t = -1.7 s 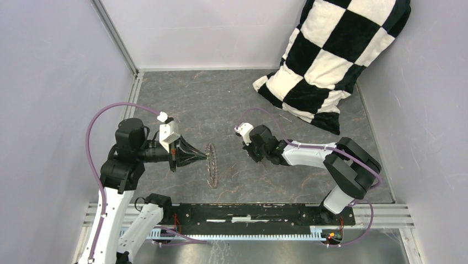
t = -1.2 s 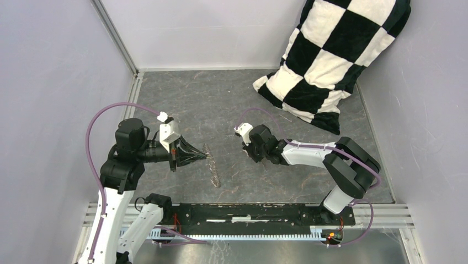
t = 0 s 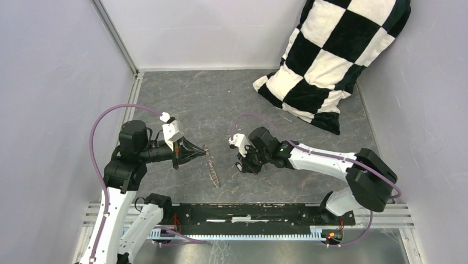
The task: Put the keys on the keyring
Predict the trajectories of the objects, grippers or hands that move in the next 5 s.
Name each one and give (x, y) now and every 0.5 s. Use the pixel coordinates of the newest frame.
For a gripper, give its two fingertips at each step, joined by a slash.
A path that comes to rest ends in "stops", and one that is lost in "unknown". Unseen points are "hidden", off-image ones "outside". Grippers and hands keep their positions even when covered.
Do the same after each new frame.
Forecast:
key with black tag: (241, 167) (238, 172) (240, 173) (240, 173) (240, 173) (240, 173) (239, 172) (239, 168) (230, 174) (218, 182) (213, 179)
robot's left gripper: (205, 152)/(205, 152) (206, 152)/(206, 152) (205, 151)/(205, 151) (205, 151)/(205, 151) (205, 151)/(205, 151) (205, 151)/(205, 151) (205, 151)/(205, 151) (205, 151)/(205, 151) (204, 157)/(204, 157) (203, 160)/(203, 160) (204, 169)/(204, 169)
robot's right gripper: (242, 171)/(242, 171) (241, 175)/(243, 170) (243, 172)/(245, 165) (242, 177)/(245, 169) (241, 175)/(243, 168) (240, 174)/(242, 168) (241, 172)/(242, 170) (240, 166)/(240, 166) (238, 177)/(238, 177) (217, 181)/(217, 181) (209, 176)/(209, 176)

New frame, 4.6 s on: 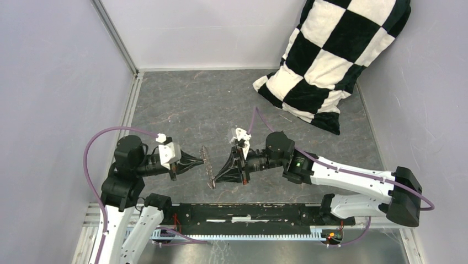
large metal keyring: (208, 168) (208, 173) stops
key with black tag: (215, 182) (213, 178) (211, 175) (211, 175) (212, 175) (212, 175) (211, 173) stops
robot's right gripper: (214, 180)/(214, 180) (208, 176)/(208, 176) (209, 174)/(209, 174) (210, 169)/(210, 169) (212, 170)/(212, 170) (212, 173)/(212, 173) (209, 171)/(209, 171) (209, 169)/(209, 169) stops

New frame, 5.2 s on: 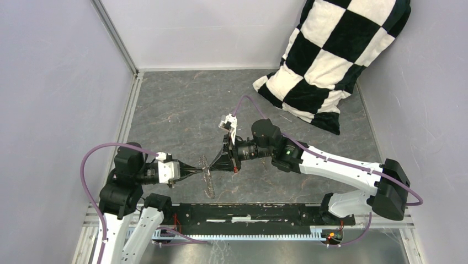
large metal keyring: (208, 176) (206, 175) (205, 176) (207, 175) (206, 175) (205, 176) (206, 176) (206, 169) (207, 163) stops
key with black tag: (209, 171) (208, 170) (208, 169) (208, 169) (208, 169) (207, 169) (207, 169) (207, 165) (205, 159) stops
robot's left gripper: (203, 170)/(203, 170) (203, 169)/(203, 169) (203, 169)/(203, 169) (203, 168)/(203, 168) (202, 169)/(202, 169) (202, 170)/(202, 170) (203, 167)/(203, 167) (203, 163)/(203, 163) (203, 155)/(203, 155) (206, 152)/(206, 152) (206, 148)/(206, 148)
robot's right gripper: (209, 167)/(209, 167) (208, 166)/(208, 166) (208, 166)/(208, 166) (207, 166)/(207, 166) (207, 166)/(207, 166) (206, 166)/(206, 166) (205, 166)/(205, 166) (202, 164)/(202, 164) (199, 159)/(199, 159) (200, 158)/(200, 158) (197, 156)/(198, 155)

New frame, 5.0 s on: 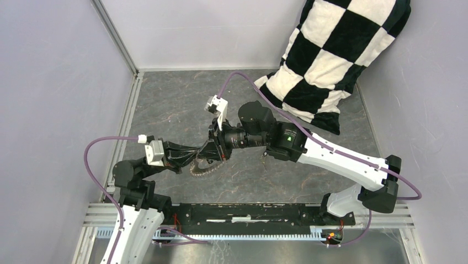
large metal keyring: (208, 160) (206, 160) (207, 160) (206, 156) (202, 154) (203, 153) (202, 150) (196, 146) (197, 150) (197, 152) (201, 160)
key with black tag: (207, 159) (201, 155) (200, 151) (199, 148) (200, 144) (200, 142) (199, 140) (199, 137) (198, 141) (199, 146) (201, 154)
robot's left gripper: (206, 148)/(206, 148) (203, 148)/(203, 148) (202, 146)/(202, 146) (201, 144)/(201, 144) (199, 143)/(199, 143) (198, 143)/(198, 143) (196, 141)/(196, 141) (190, 138)/(190, 138) (189, 138)/(189, 138) (190, 140)/(190, 140) (194, 150)/(194, 150)
robot's right gripper: (197, 156)/(197, 155) (193, 156)/(195, 153) (192, 153)/(195, 149) (193, 152)/(196, 147) (194, 149)/(198, 144) (193, 149)/(197, 144) (192, 147)/(197, 142) (194, 146)/(198, 141) (194, 150)/(197, 142) (204, 121)/(207, 111) (202, 137)/(202, 120)

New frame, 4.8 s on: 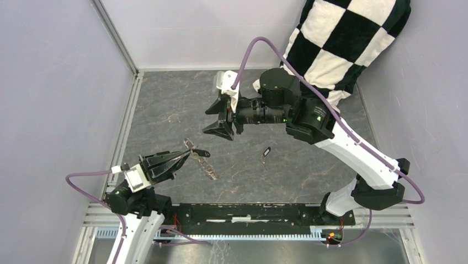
large metal keyring: (200, 159) (201, 162) (201, 162) (202, 162) (203, 163) (213, 155) (213, 152) (212, 153) (213, 155) (211, 154) (210, 159)
key with black tag: (201, 153) (202, 156) (203, 158) (203, 157) (204, 157) (212, 149) (211, 147) (209, 146) (209, 145) (207, 146) (204, 151)
robot's left gripper: (193, 147)/(193, 147) (194, 151)/(194, 151) (194, 151)/(194, 151) (195, 151)/(195, 151) (195, 149)/(195, 149) (184, 130)/(192, 142) (200, 125)/(207, 145) (201, 127)/(210, 150) (200, 131)/(207, 144) (202, 145)/(204, 150) (202, 141)/(203, 143)
robot's right gripper: (203, 129)/(205, 113) (203, 147)/(200, 133) (200, 153)/(197, 143) (198, 151)/(197, 147) (197, 148)/(197, 148) (210, 139)/(210, 139) (211, 139)/(211, 139) (208, 138)/(208, 138) (207, 139)/(207, 139) (209, 144)/(209, 144) (205, 145)/(205, 145)

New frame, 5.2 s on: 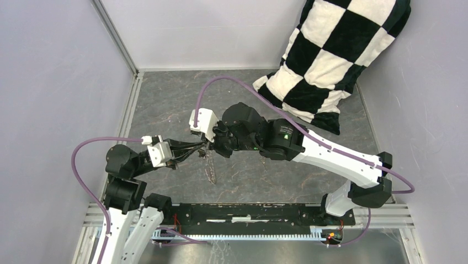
key with black tag: (203, 152) (207, 155) (210, 155) (208, 152) (207, 149) (206, 153) (202, 163) stops
robot's left gripper: (203, 142)/(203, 142) (203, 145)/(203, 145) (200, 141)/(203, 150) (204, 138)/(205, 142) (206, 140)/(206, 140) (207, 144)/(207, 144) (207, 146)/(207, 151) (202, 140)/(204, 149) (201, 144)/(203, 152) (205, 147)/(206, 154) (206, 154)/(206, 154)

